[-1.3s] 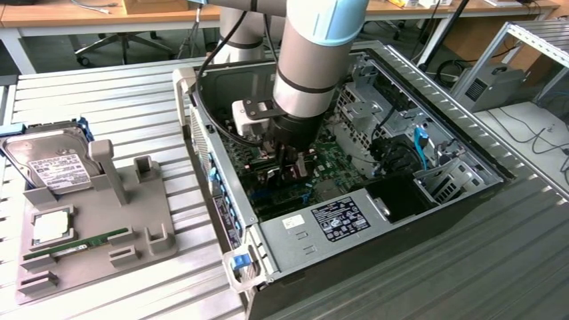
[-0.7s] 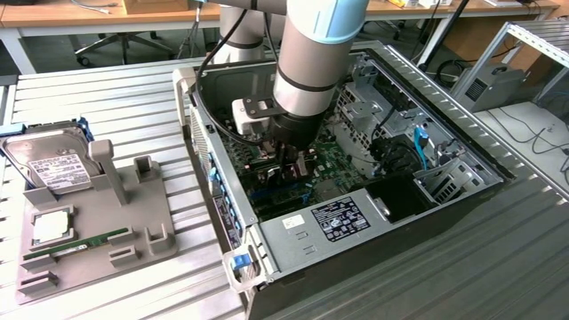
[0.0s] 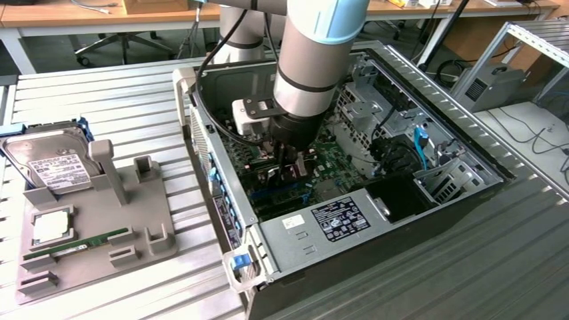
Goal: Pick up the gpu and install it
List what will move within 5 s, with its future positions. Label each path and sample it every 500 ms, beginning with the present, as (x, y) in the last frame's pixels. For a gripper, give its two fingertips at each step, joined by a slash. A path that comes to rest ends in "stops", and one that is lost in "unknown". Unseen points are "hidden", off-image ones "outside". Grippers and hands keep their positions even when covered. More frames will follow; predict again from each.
small dark graphics card: (282, 182) (282, 182) (282, 179) (283, 174) (284, 169) stops
gripper: (279, 167)/(283, 179) (279, 167)/(283, 179) (279, 165)/(284, 177) (280, 160)/(285, 172) (281, 154)/(286, 167) stops

